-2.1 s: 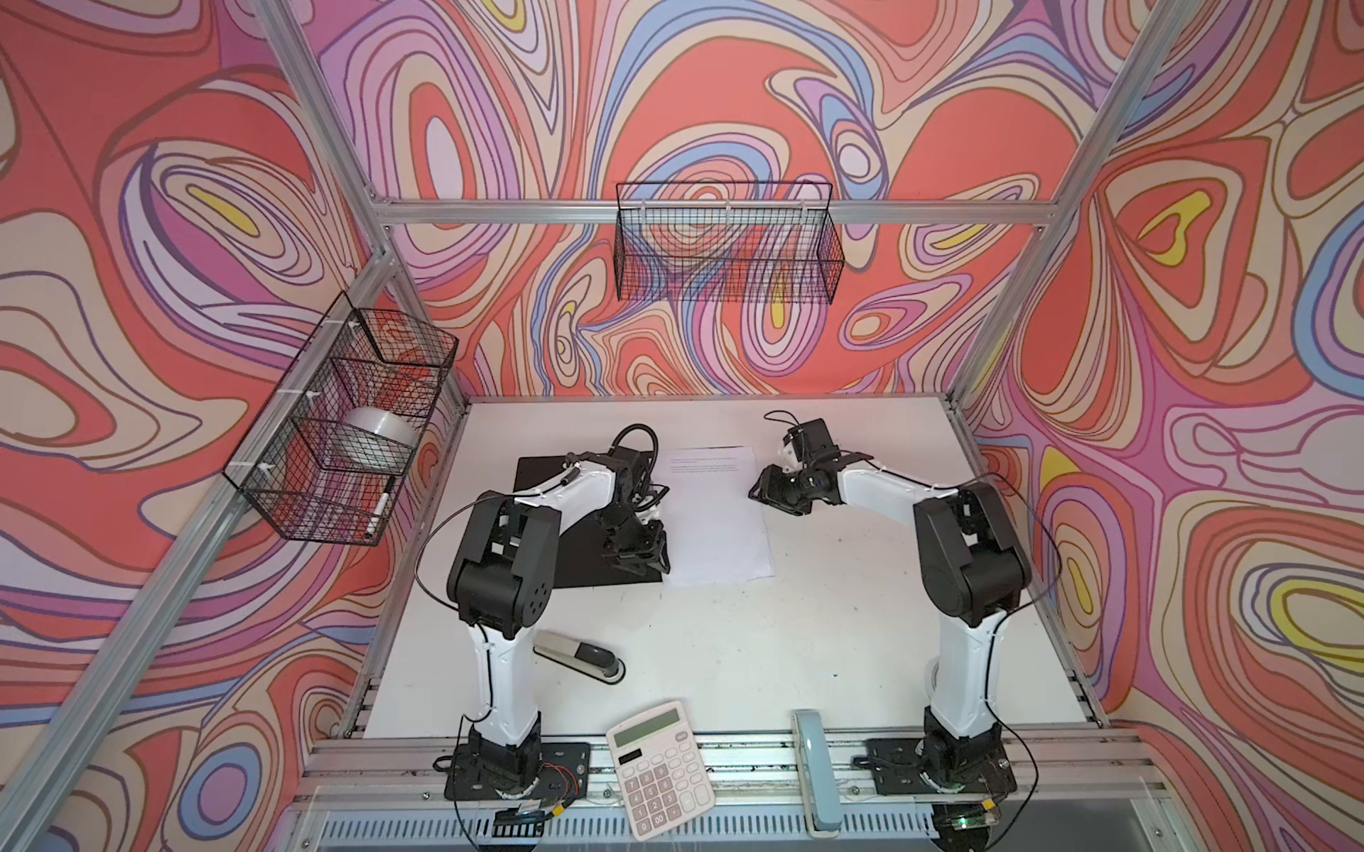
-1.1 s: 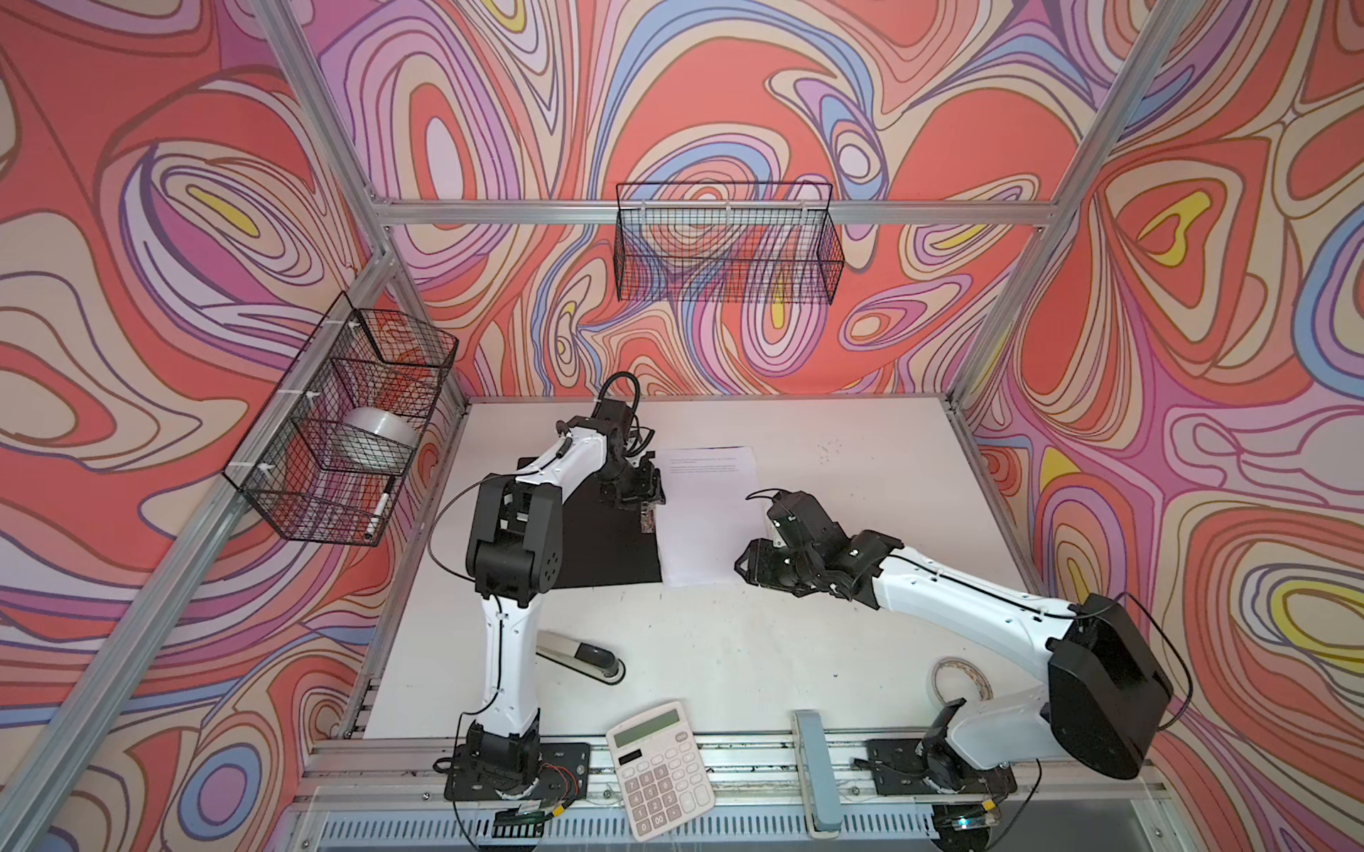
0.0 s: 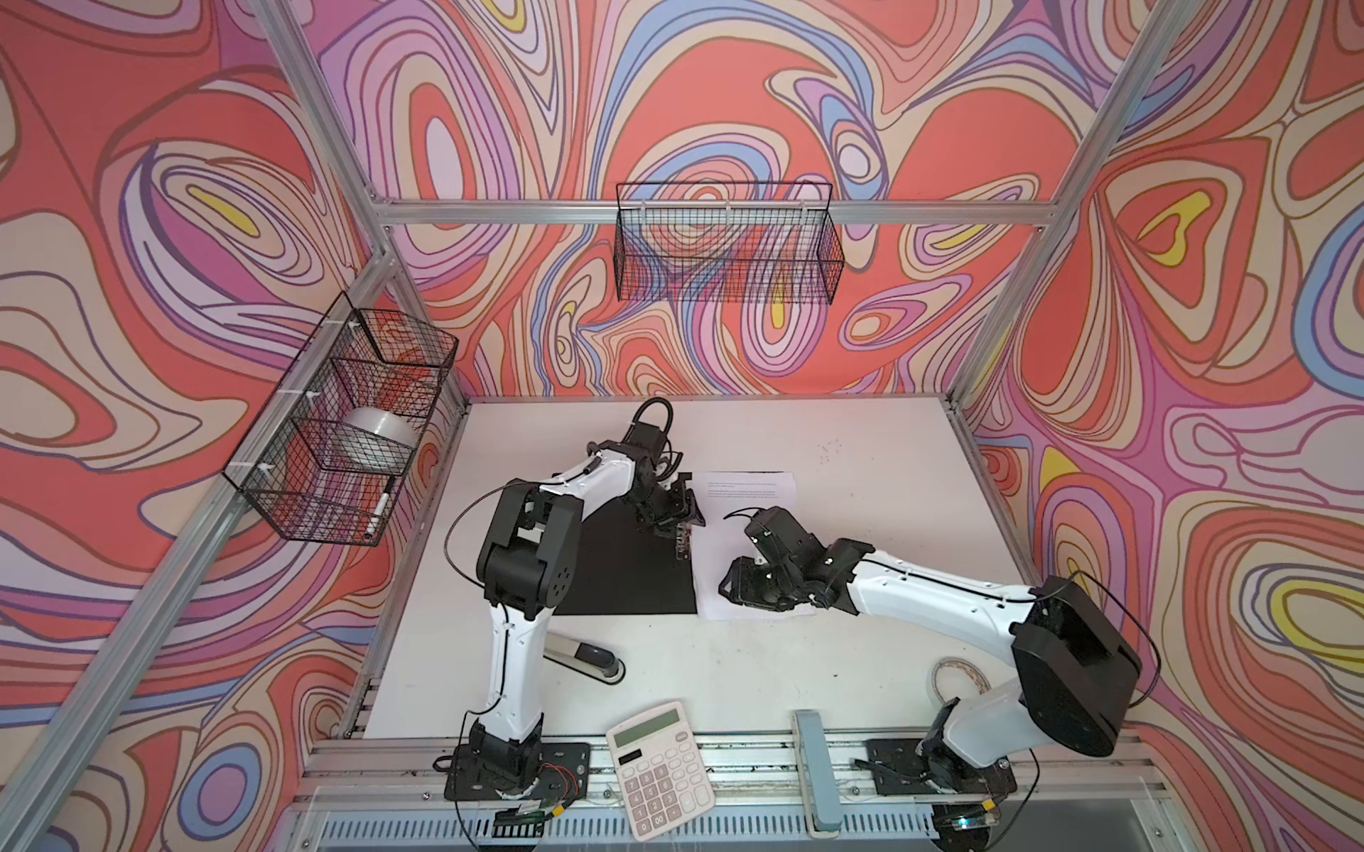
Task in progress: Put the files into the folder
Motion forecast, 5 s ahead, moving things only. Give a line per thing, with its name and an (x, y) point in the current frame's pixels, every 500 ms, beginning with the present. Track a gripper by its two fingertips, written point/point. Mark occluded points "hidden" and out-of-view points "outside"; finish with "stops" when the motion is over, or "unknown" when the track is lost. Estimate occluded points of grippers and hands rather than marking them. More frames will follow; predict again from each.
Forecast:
robot's left gripper: (677, 535)/(703, 524) (685, 539)/(712, 527) (679, 539)/(707, 527) (679, 539)/(707, 527) (686, 505)/(714, 497) (706, 468)/(732, 466) (719, 461)/(746, 460) (720, 467)/(747, 466) (722, 470)/(746, 469) (723, 472)/(744, 472) (710, 466)/(737, 466)
robot's right gripper: (720, 588)/(741, 593) (709, 600)/(724, 603) (704, 602)/(713, 604) (701, 605)/(713, 608) (698, 596)/(713, 599) (759, 633)/(772, 636) (784, 656)/(797, 661) (783, 658)/(797, 663) (765, 636)/(778, 639) (750, 622)/(764, 625) (750, 605)/(768, 607)

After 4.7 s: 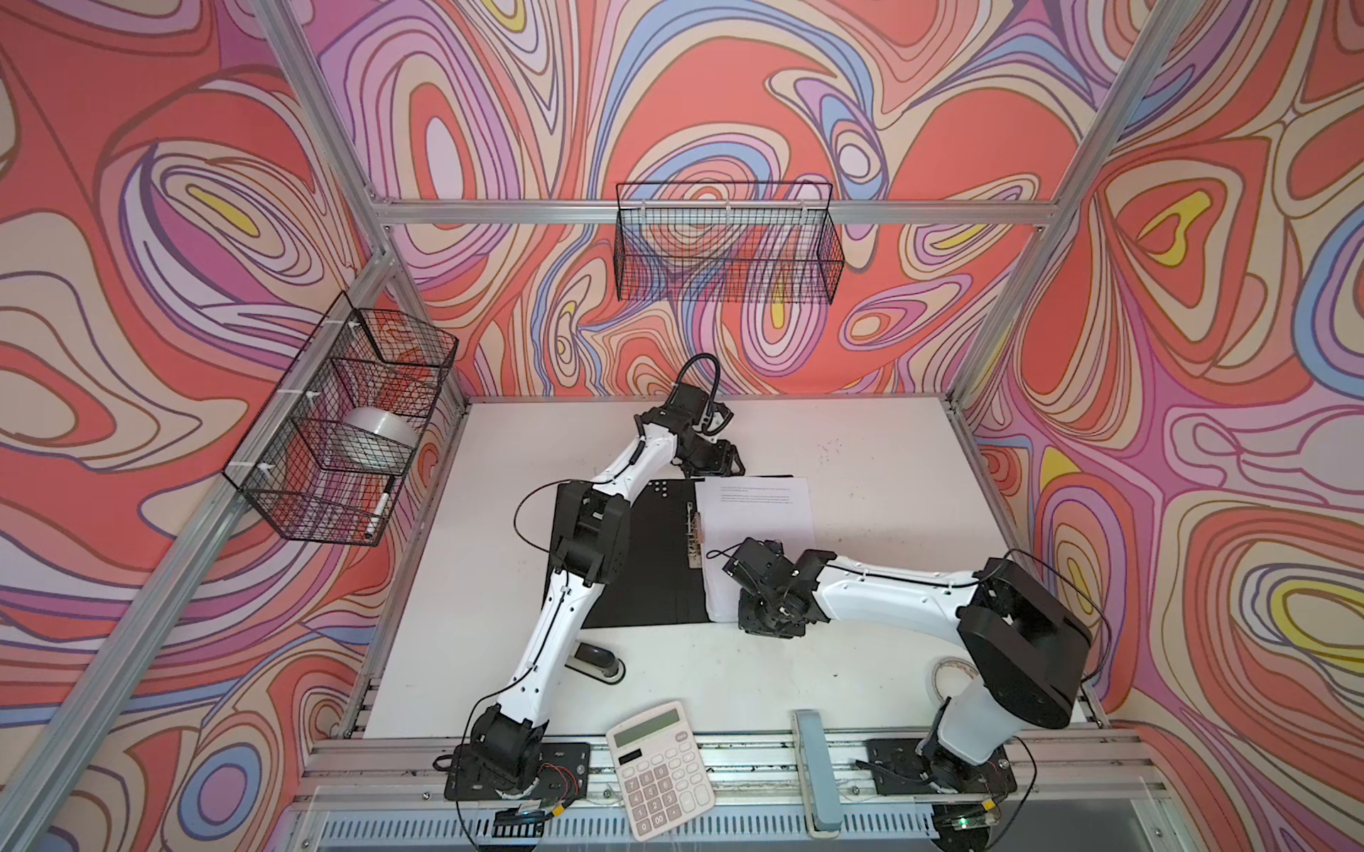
robot's left gripper: (723, 472)/(743, 472) (690, 451)/(720, 448) (659, 518)/(693, 509) (666, 532)/(701, 521) (680, 535)/(713, 525) (684, 530)/(716, 519) (679, 535)/(713, 524) (681, 553)/(716, 542) stops
robot's right gripper: (750, 621)/(765, 623) (767, 568)/(784, 573) (809, 499)/(827, 509) (801, 496)/(819, 505) (789, 488)/(806, 495) (786, 487)/(803, 494) (803, 499)/(822, 508) (803, 552)/(824, 562) (793, 567)/(815, 575) stops

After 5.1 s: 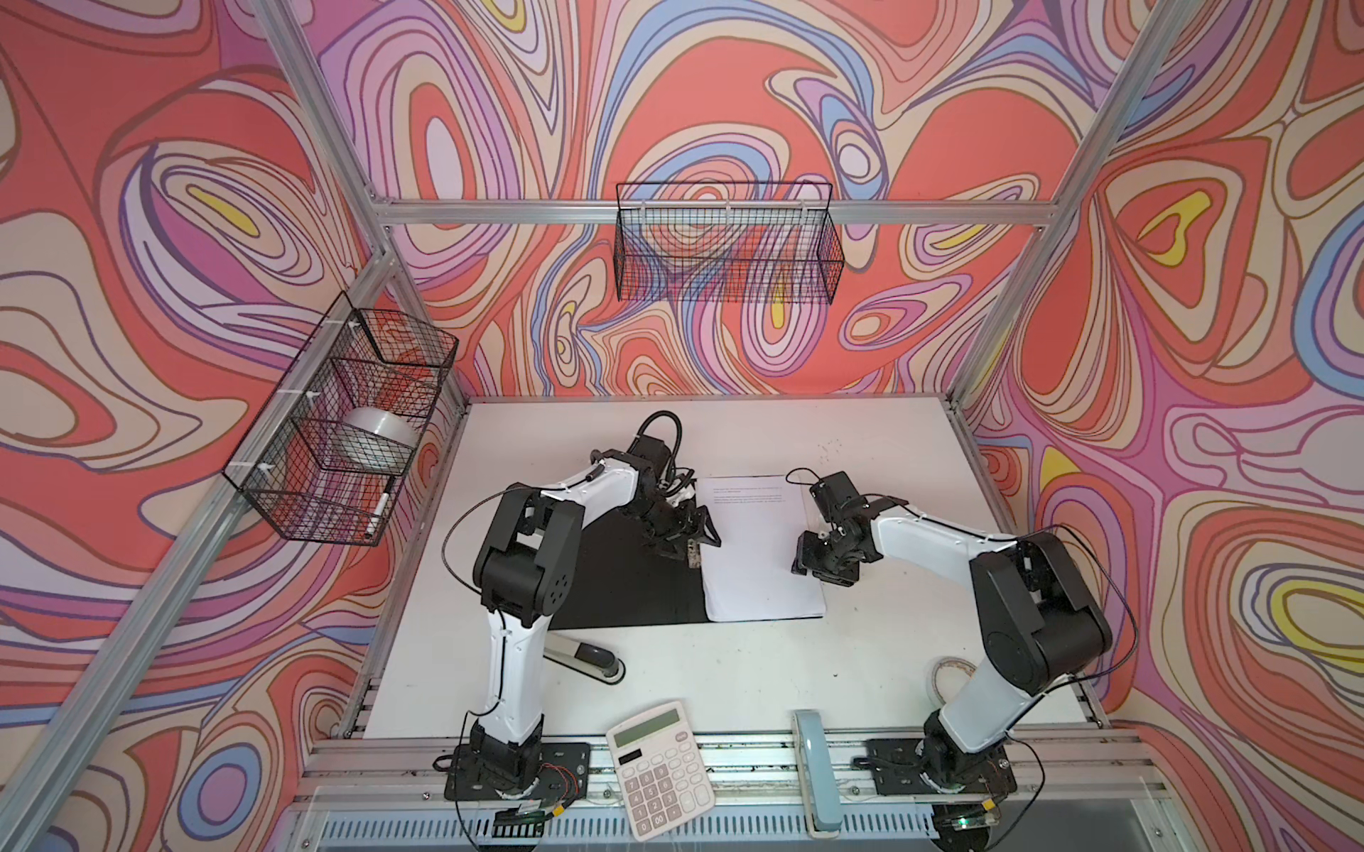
robot's right gripper: (793, 570)/(820, 578) (786, 572)/(812, 581) (785, 563)/(811, 571) (786, 570)/(813, 578) (789, 533)/(816, 541) (784, 503)/(808, 510) (776, 491)/(799, 497) stops

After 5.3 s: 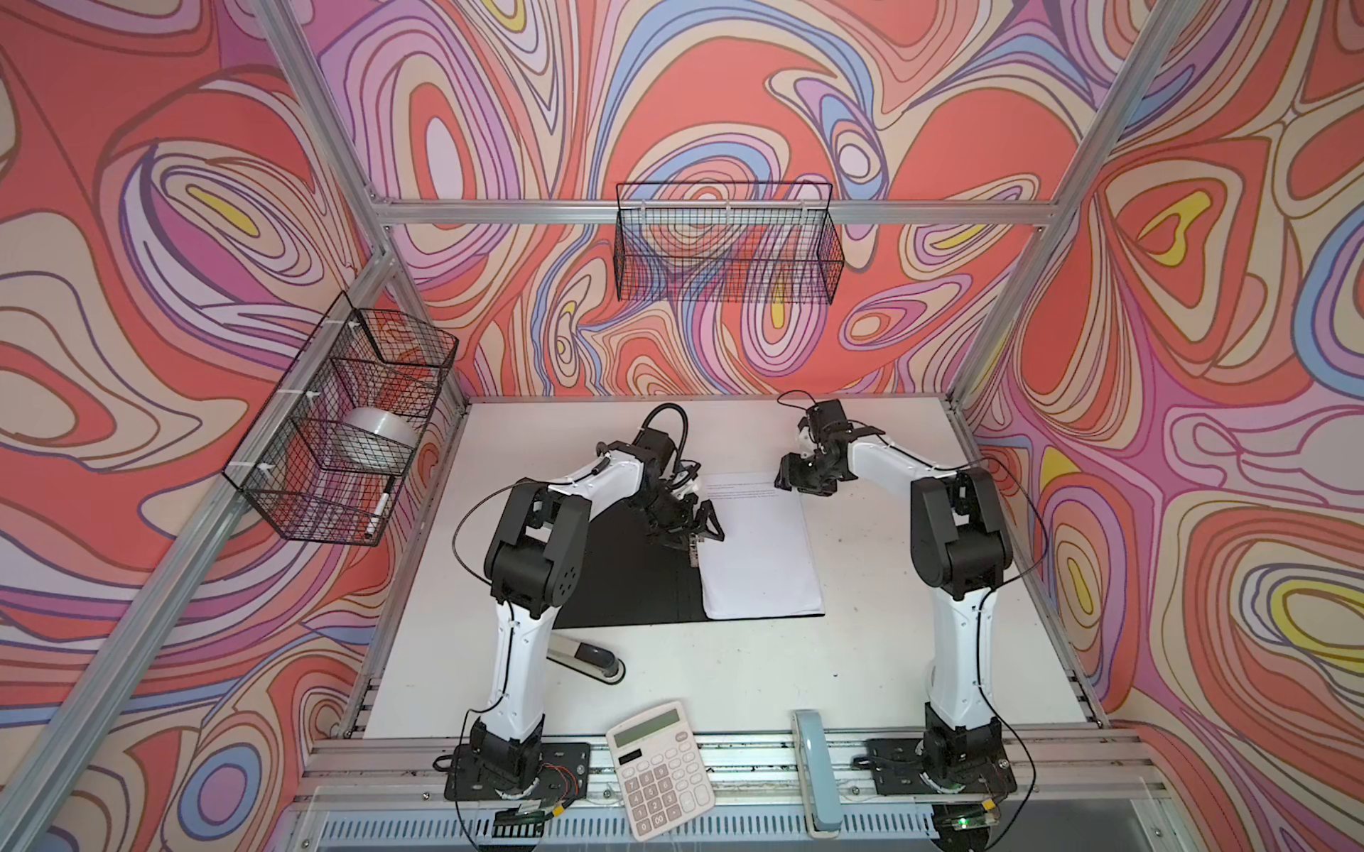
robot's right gripper: (776, 484)/(800, 488) (774, 481)/(797, 485) (769, 479)/(792, 482) (770, 481)/(794, 485) (789, 493)/(814, 499) (792, 550)/(818, 559) (784, 560)/(811, 569) (795, 554)/(822, 563) (792, 570)/(820, 579) stops

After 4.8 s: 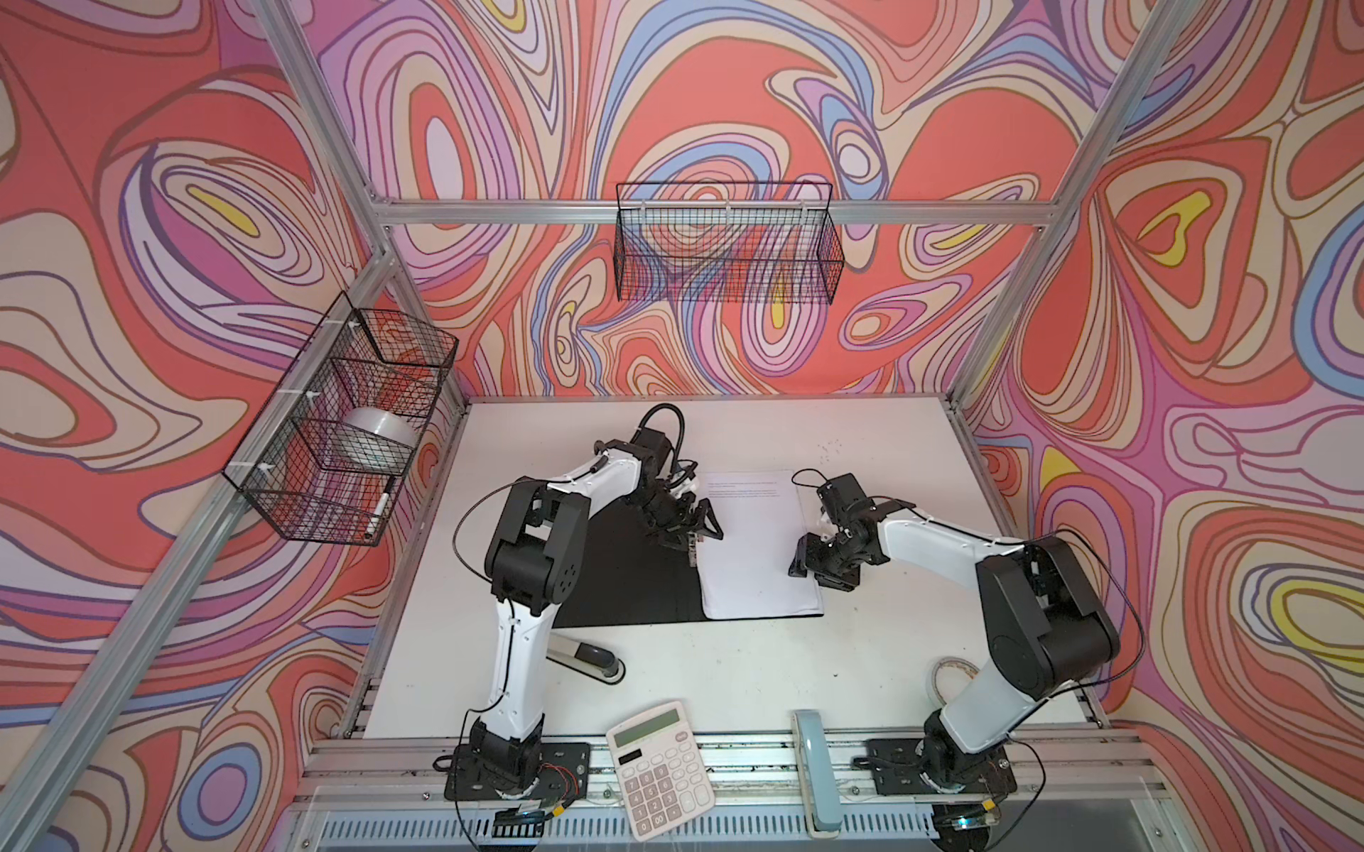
robot's left gripper: (689, 548)/(721, 537) (689, 548)/(721, 537) (688, 548)/(719, 539) (683, 505)/(715, 498) stops
robot's right gripper: (790, 573)/(817, 583) (790, 574)/(817, 583) (794, 572)/(823, 580) (759, 550)/(775, 554) (701, 580)/(714, 583) (691, 590)/(701, 593) (686, 587)/(694, 589) (677, 579)/(686, 581) (685, 577)/(694, 579) (687, 586)/(696, 588) (685, 595)/(693, 597)

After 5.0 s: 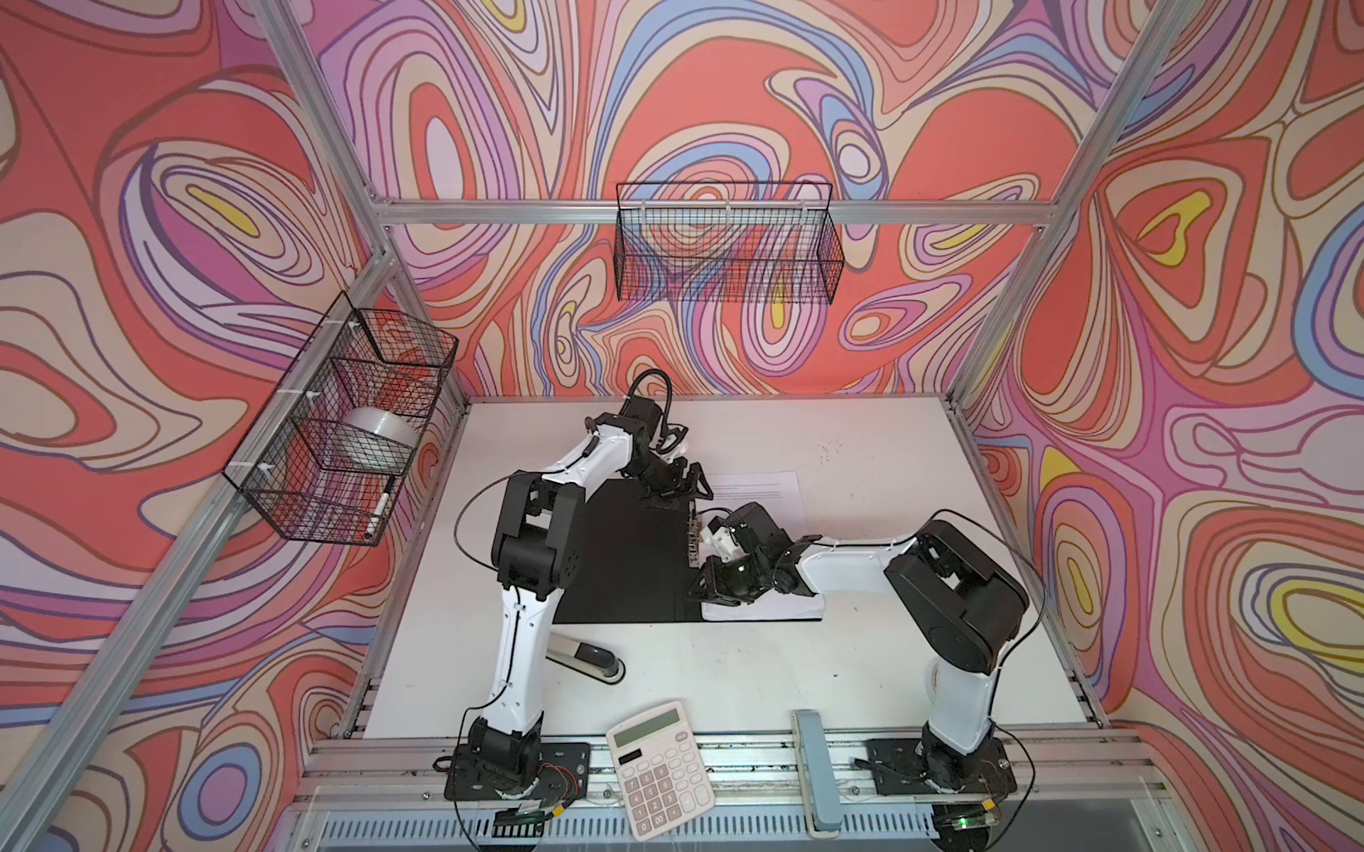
robot's left gripper: (679, 506)/(710, 497) (678, 504)/(710, 495) (668, 512)/(701, 501) (669, 555)/(708, 542) (679, 553)/(717, 539) (683, 554)/(720, 539) (686, 553)/(723, 536) (679, 479)/(717, 470) (686, 493)/(720, 479) (694, 497)/(725, 481) (693, 501)/(721, 481)
robot's right gripper: (685, 595)/(693, 597) (680, 593)/(689, 595) (759, 510)/(776, 519) (811, 567)/(831, 582) (806, 578)/(825, 593) (804, 584)/(823, 600) (804, 583)/(825, 598) (812, 563)/(833, 575) stops

